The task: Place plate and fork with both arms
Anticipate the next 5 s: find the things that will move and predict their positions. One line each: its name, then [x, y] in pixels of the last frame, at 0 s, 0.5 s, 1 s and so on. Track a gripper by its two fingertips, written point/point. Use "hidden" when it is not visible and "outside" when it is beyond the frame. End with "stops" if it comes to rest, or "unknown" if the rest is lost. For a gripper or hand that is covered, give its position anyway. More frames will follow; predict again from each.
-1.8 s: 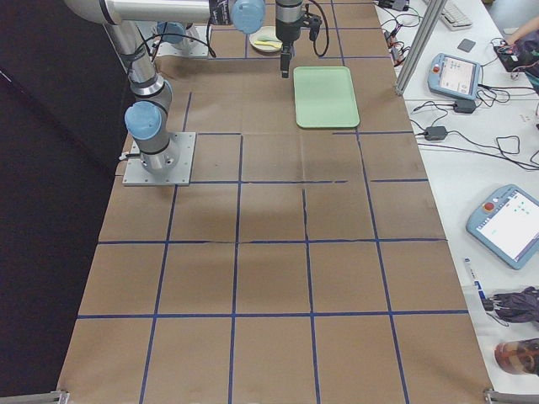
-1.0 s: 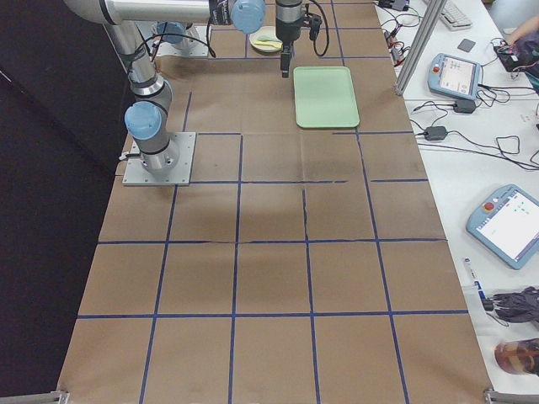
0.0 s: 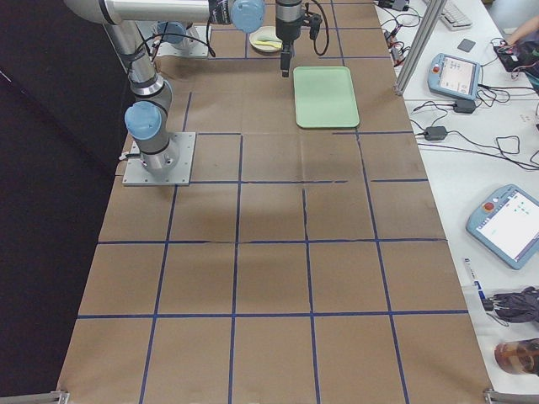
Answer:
robot's left gripper: outside outside outside outside outside [266, 8]/[263, 16] [269, 18]/[266, 24] [269, 24]/[267, 28] [269, 26]/[268, 30] stops

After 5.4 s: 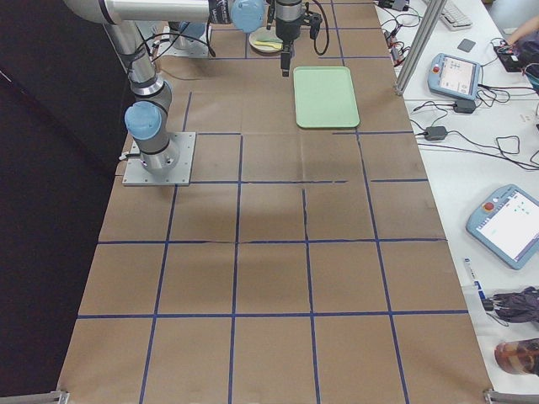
white round plate: [267, 40] [269, 37] [271, 36] [282, 40] [293, 46] [308, 64] [323, 81] [324, 84] [326, 87] stops
yellow plastic fork: [268, 44] [270, 42] [272, 41] [283, 45] [294, 51] [308, 69] [323, 87] [324, 90] [326, 93] stops
pale green spoon: [269, 39] [270, 37] [273, 35] [283, 39] [295, 46] [309, 63] [324, 81] [325, 84] [326, 87] stops
robot's left gripper: [268, 29]/[268, 29] [270, 27]/[270, 27] [272, 22]/[272, 23] [279, 25]/[279, 25] [296, 36]/[296, 36] [311, 56]/[312, 56] [319, 69]/[319, 69] [323, 75]/[323, 75] [321, 74]/[322, 75] [316, 58]/[318, 66] [302, 19]/[304, 30]

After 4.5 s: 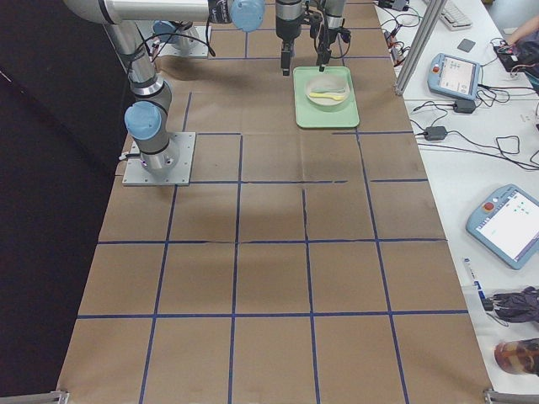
robot's left gripper: [315, 56]/[318, 64] [302, 16]/[303, 27] outside/[283, 2] outside/[271, 1] stops
robot's right gripper: [289, 59]/[286, 75] [290, 58]/[287, 75] [302, 53]/[299, 69] [318, 49]/[318, 64] [326, 58]/[327, 72] [329, 72]/[329, 82] [329, 80]/[329, 88] [328, 85]/[329, 90] [326, 89]/[326, 95] [323, 93]/[324, 99] [323, 94]/[324, 99]

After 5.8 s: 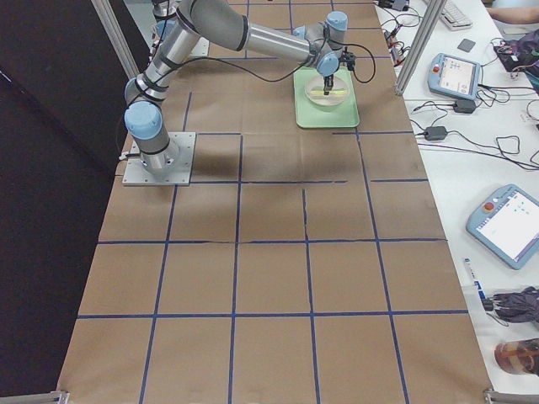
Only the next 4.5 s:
yellow plastic fork: [328, 93] [327, 88] [327, 100] [328, 113] [328, 115] stops
robot's right gripper: [325, 91]/[325, 94] [323, 87]/[323, 89] [321, 100]/[321, 103] [324, 113]/[325, 116] [326, 114]/[326, 117] [327, 101]/[328, 114] [313, 76]/[316, 91] [295, 65]/[298, 81] [282, 65]/[283, 81] [281, 64]/[282, 80]

